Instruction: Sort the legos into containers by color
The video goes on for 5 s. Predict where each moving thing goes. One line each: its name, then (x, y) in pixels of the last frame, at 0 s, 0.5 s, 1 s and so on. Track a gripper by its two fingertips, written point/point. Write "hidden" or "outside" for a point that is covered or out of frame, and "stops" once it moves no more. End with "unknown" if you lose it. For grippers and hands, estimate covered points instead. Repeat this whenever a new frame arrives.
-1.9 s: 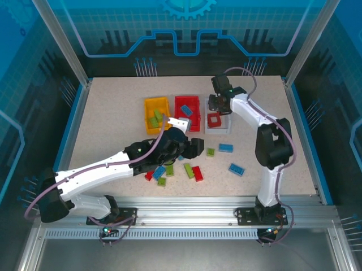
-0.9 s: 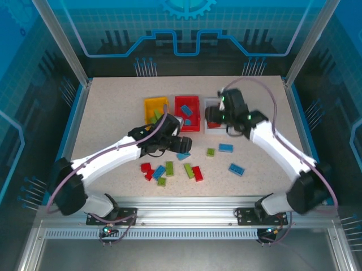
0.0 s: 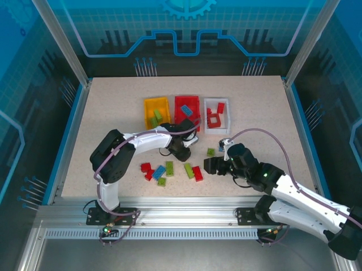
robot's left gripper: (180, 153)/(184, 157) (183, 109)/(189, 110) (181, 113)/(187, 113) (181, 117)/(191, 118) (174, 109)/(185, 109) (153, 146)/(164, 144) (161, 149)/(172, 147) (161, 149)/(172, 147) (161, 149)/(171, 146) (161, 149)/(171, 147) (168, 145)/(178, 143)
robot's right gripper: (205, 161)/(217, 159) (202, 140)/(215, 139) (201, 131)/(214, 131) (202, 131)/(215, 131) (206, 137)/(219, 137) (202, 154)/(214, 152) (208, 155)/(221, 156) (200, 177)/(212, 173) (196, 183)/(207, 179) (196, 176)/(202, 174) (215, 138)/(221, 138)

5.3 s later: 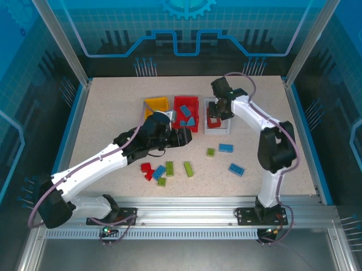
narrow long green lego: (188, 169) (188, 169) (188, 169) (188, 169) (186, 165) (170, 130) (162, 113) stops
robot's left gripper: (180, 136)/(190, 135) (183, 141)/(194, 141) (176, 157)/(189, 157) (181, 169)/(193, 167) (185, 165)/(187, 165) (160, 111)/(162, 111) (159, 110)/(164, 108) (154, 108)/(160, 104) (158, 138)/(167, 136) (132, 153)/(142, 149) (139, 157)/(149, 153)
robot's right gripper: (213, 115)/(218, 115) (210, 112)/(220, 113) (210, 129)/(221, 127) (211, 167)/(221, 163) (209, 167)/(219, 163) (181, 152)/(192, 147) (165, 134)/(176, 129) (170, 138)/(181, 133) (198, 151)/(210, 148) (177, 161)/(188, 155) (195, 159)/(208, 155)

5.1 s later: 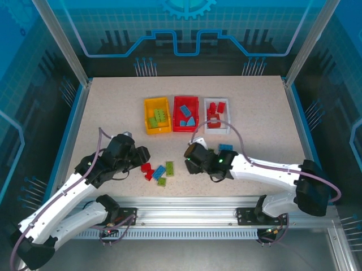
red square lego: (146, 167) hidden hidden hidden hidden hidden hidden hidden (215, 119) hidden (215, 119)
robot's left gripper: (137, 157)/(146, 153) (110, 163)/(119, 156) (102, 164)/(112, 157) (103, 164)/(113, 157) (113, 162)/(122, 156) (120, 161)/(129, 155) (162, 142)/(171, 139) (184, 139)/(194, 137) (178, 139)/(188, 137) (162, 157)/(176, 156) (163, 161)/(175, 162)
robot's right gripper: (191, 162)/(204, 157) (144, 168)/(156, 156) (140, 172)/(150, 157) (146, 164)/(152, 155) (150, 162)/(156, 155) (157, 159)/(161, 155) (211, 109)/(217, 108) (214, 113)/(220, 113) (212, 113)/(222, 112) (197, 134)/(210, 130) (193, 171)/(205, 165)

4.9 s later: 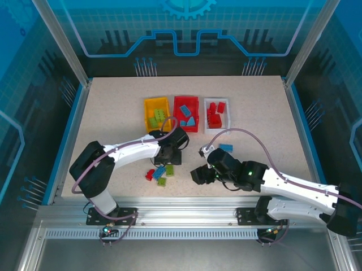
long green lego: (170, 168) (170, 168) (173, 159) (155, 115) (156, 116) (156, 116) (156, 116) (156, 116) (156, 116) (156, 116) hidden
robot's left gripper: (162, 161)/(175, 161) (165, 164)/(174, 165) (172, 156)/(178, 156) (153, 110)/(159, 109) (150, 116)/(159, 115) (148, 110)/(158, 107) (132, 148)/(143, 144) (125, 152)/(136, 147) (124, 152)/(135, 148) (137, 145)/(146, 140) (164, 133)/(173, 130)
robot's right gripper: (193, 172)/(205, 166) (192, 172)/(204, 166) (193, 169)/(205, 164) (181, 154)/(192, 149) (186, 142)/(199, 139) (189, 159)/(201, 153) (162, 169)/(170, 156) (155, 180)/(168, 164) (157, 177)/(165, 167) (170, 149)/(181, 142) (183, 113)/(193, 107)

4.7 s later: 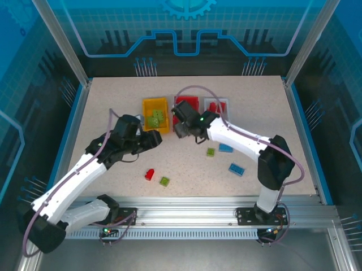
robot's left gripper: (150, 141)/(160, 138) (164, 132)/(174, 129) (163, 132)/(173, 129) (158, 139)/(168, 136) (161, 148)/(172, 148) (197, 152)/(210, 155) (203, 151)/(214, 154) (201, 151)/(207, 153) (152, 114)/(159, 113) (149, 109)/(159, 107) (135, 107)/(145, 104)
robot's right gripper: (180, 129)/(191, 123) (180, 112)/(189, 106) (179, 116)/(190, 107) (184, 102)/(195, 95) (197, 137)/(209, 132) (218, 162)/(232, 160) (228, 159)/(242, 158) (223, 162)/(237, 160) (189, 156)/(202, 150) (182, 149)/(195, 144) (168, 164)/(181, 155)

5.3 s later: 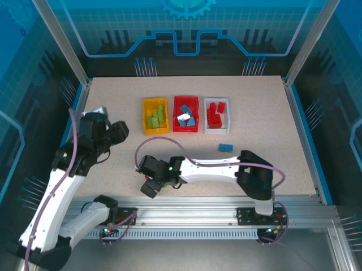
small rounded red lego: (149, 174) hidden hidden hidden hidden hidden (221, 115) stops
robot's left gripper: (112, 130)/(123, 126) (105, 145)/(117, 140) (104, 150)/(115, 145) (105, 151)/(116, 146) (155, 140)/(164, 137) (193, 134)/(203, 133) (195, 133)/(205, 133) (175, 145)/(189, 145) (159, 177)/(174, 182) (161, 181)/(168, 183) (155, 140)/(162, 140)
robot's right gripper: (148, 188)/(160, 171) (146, 182)/(156, 166) (148, 179)/(156, 168) (150, 176)/(155, 169) (196, 127)/(205, 124) (214, 110)/(223, 110) (212, 108)/(224, 109) (212, 101)/(226, 101) (191, 176)/(203, 170) (193, 178)/(205, 173) (193, 159)/(206, 155)

